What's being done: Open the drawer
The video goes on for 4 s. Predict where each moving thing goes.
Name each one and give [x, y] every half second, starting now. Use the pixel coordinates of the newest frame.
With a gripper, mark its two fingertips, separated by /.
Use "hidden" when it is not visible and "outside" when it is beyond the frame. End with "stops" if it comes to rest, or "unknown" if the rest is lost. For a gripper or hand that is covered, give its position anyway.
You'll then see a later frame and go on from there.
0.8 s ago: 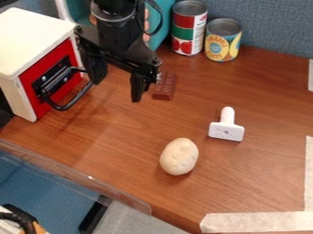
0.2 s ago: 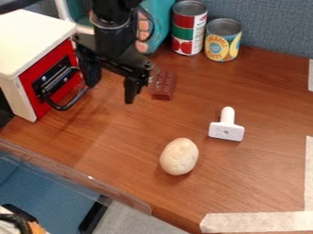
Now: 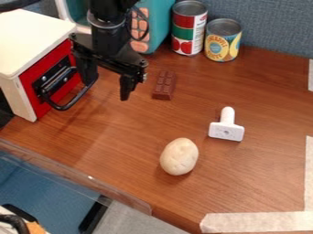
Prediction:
wooden drawer with red front: [30, 70] [30, 70] [30, 70] [30, 70] [30, 70] [40, 73] [57, 80] [71, 85] [81, 90]
black robot gripper: [88, 85]/[124, 100] [74, 79]/[107, 96] [64, 80]/[94, 98] [65, 92]/[93, 109] [72, 101]/[88, 111] [85, 103]/[94, 107] [106, 109]/[115, 113] [123, 115]/[132, 120] [134, 120]/[143, 125]

